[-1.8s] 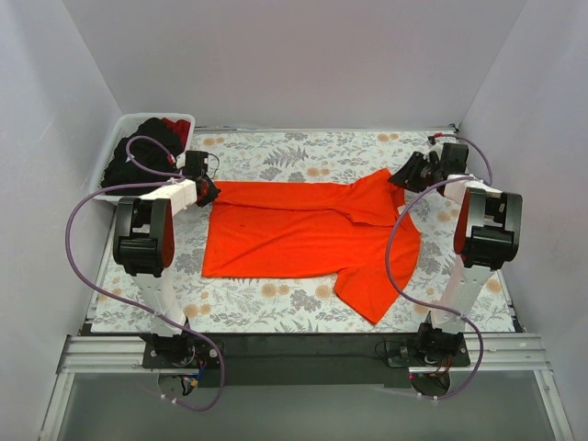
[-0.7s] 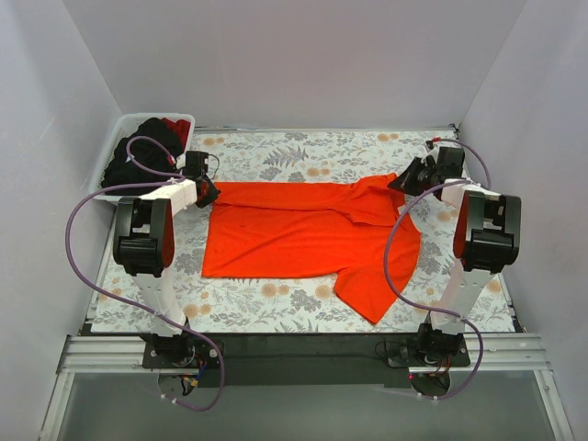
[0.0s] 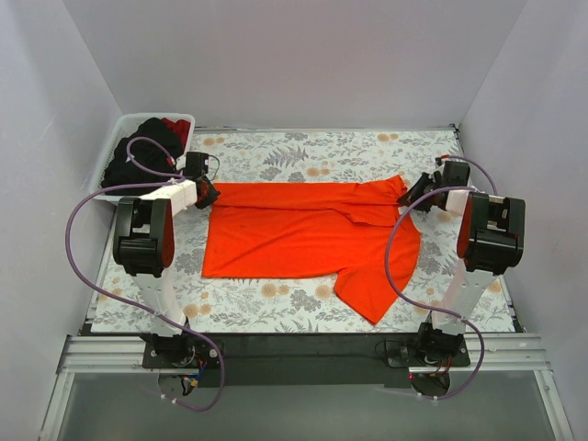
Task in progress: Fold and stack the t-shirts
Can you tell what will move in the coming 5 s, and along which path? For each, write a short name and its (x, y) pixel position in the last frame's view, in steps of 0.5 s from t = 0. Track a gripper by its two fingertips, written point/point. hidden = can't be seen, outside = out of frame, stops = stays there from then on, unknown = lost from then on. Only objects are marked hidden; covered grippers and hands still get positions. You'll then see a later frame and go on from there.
robot's left gripper: (209, 202)/(211, 201) (207, 204)/(213, 200) (211, 190)/(221, 184) (229, 190)/(235, 187) (227, 190)/(232, 187) (227, 190)/(234, 187) (226, 191)/(241, 182) (215, 179)/(238, 168) (202, 228)/(227, 219) stops
robot's right gripper: (399, 200)/(399, 200) (398, 174)/(403, 177) (395, 180)/(398, 183) (397, 180)/(397, 180) (407, 181)/(407, 181) (408, 181)/(408, 181) (407, 179)/(409, 182) (396, 182)/(402, 184) (346, 215)/(350, 214) stops

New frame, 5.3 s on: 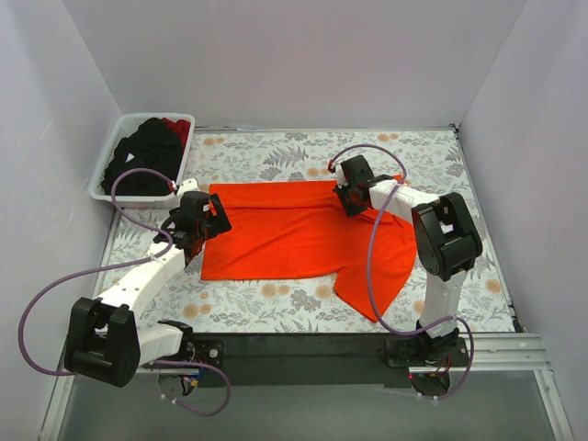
robot's right gripper: (349, 213)/(349, 213) (346, 210)/(346, 210) (339, 211)/(339, 211) (378, 212)/(382, 212) (379, 213)/(383, 214) (383, 215)/(386, 216) (383, 215)/(386, 216) (384, 216)/(384, 216) (384, 212)/(384, 212) (384, 219)/(384, 219) (382, 230)/(382, 230)

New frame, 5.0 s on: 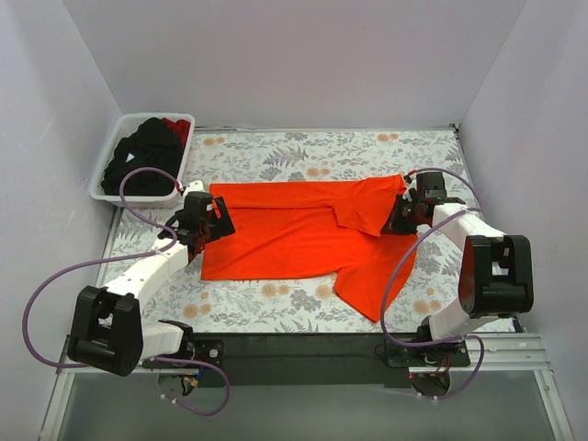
orange-red t-shirt: (321, 236) (321, 236) (321, 236) (321, 236) (321, 236) (321, 236) (321, 236) (321, 236) (322, 234) (324, 228) (323, 223)
robot's left gripper: (205, 233)/(229, 225) (205, 233)/(229, 225) (205, 233)/(229, 225) (205, 233)/(229, 225) (205, 233)/(229, 225) (205, 233)/(229, 225) (206, 232)/(230, 224) (215, 197)/(230, 190) (215, 201)/(228, 195) (220, 188)/(237, 181) (218, 174)/(241, 165)
robot's right gripper: (382, 231)/(382, 231) (377, 229)/(381, 230) (341, 219)/(344, 218) (336, 221)/(340, 220) (339, 219)/(339, 219) (335, 215)/(335, 215) (328, 221)/(333, 220) (390, 178)/(392, 179) (399, 183)/(400, 184) (407, 171)/(409, 173) (406, 176)/(414, 178)

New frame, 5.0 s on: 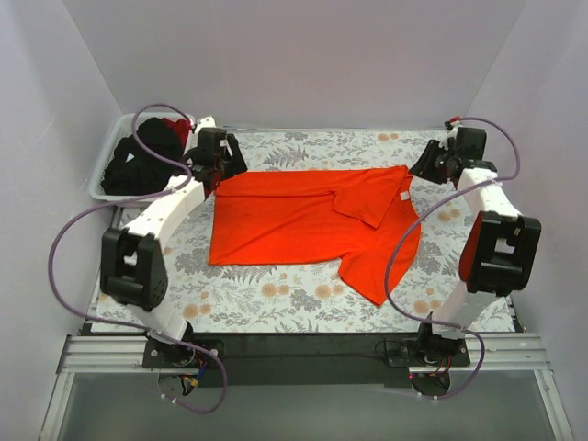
orange-red t-shirt: (323, 223) (323, 223) (323, 223) (323, 223) (324, 223) (325, 224) (326, 224) (324, 219) (321, 209) stops
robot's left gripper: (218, 173)/(240, 165) (202, 259)/(223, 249) (205, 269)/(218, 262) (213, 264)/(214, 263) (212, 263)/(214, 263) (212, 263)/(214, 262) (212, 263)/(214, 262) (211, 247)/(213, 246) (210, 223)/(212, 222) (214, 211)/(215, 210) (213, 215)/(217, 213)
robot's right gripper: (409, 172)/(417, 175) (388, 244)/(403, 246) (389, 249)/(404, 251) (396, 251)/(411, 253) (408, 258)/(419, 262) (409, 253)/(417, 257) (415, 254)/(415, 254) (419, 243)/(419, 243) (416, 213)/(416, 213) stops

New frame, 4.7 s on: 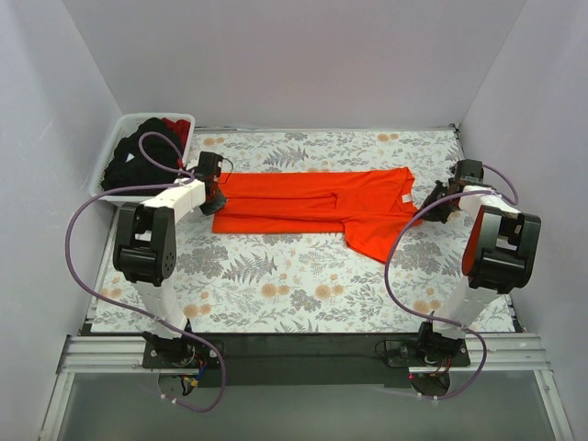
robot's left gripper: (214, 211)/(216, 211) (208, 214)/(219, 208) (194, 220)/(214, 208) (202, 237)/(224, 229) (203, 237)/(224, 229) (206, 239)/(225, 232) (207, 240)/(226, 233) (203, 235)/(220, 223) (210, 230)/(218, 224) (213, 229)/(215, 228) (201, 253)/(217, 240)
robot's right gripper: (416, 216)/(416, 216) (411, 209)/(419, 213) (384, 226)/(394, 229) (373, 252)/(384, 253) (373, 237)/(373, 237) (377, 175)/(377, 175) (379, 174)/(390, 176) (416, 217)/(426, 226) (415, 220)/(420, 225) (431, 227)/(431, 227) (433, 226)/(437, 231)

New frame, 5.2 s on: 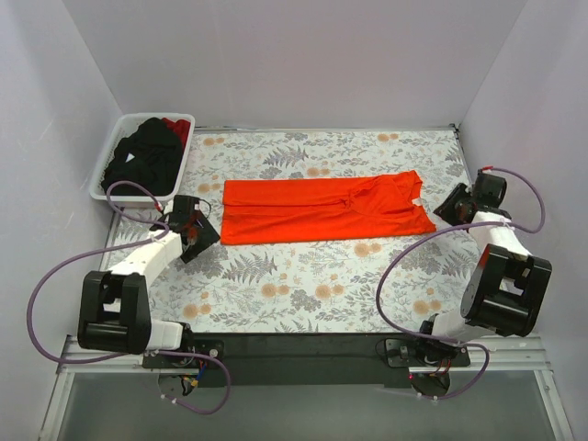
orange-red t-shirt: (326, 209) (326, 209) (326, 209) (326, 209) (326, 209) (324, 209) (308, 226) (301, 232) (301, 232) (302, 227) (307, 217)
robot's left gripper: (196, 254)/(214, 241) (195, 251)/(213, 238) (194, 250)/(212, 238) (200, 237)/(219, 226) (238, 193)/(255, 190) (236, 213)/(247, 210) (254, 288)/(265, 284) (270, 295)/(287, 286) (254, 245)/(270, 240) (237, 236)/(253, 232) (248, 255)/(265, 249)
robot's right gripper: (435, 211)/(442, 216) (372, 196)/(373, 196) (354, 190)/(354, 190) (359, 189)/(364, 190) (390, 220)/(396, 223) (387, 211)/(392, 214) (359, 180)/(362, 181) (339, 173)/(344, 175) (342, 183)/(344, 183) (337, 184)/(338, 185) (354, 175)/(358, 176)

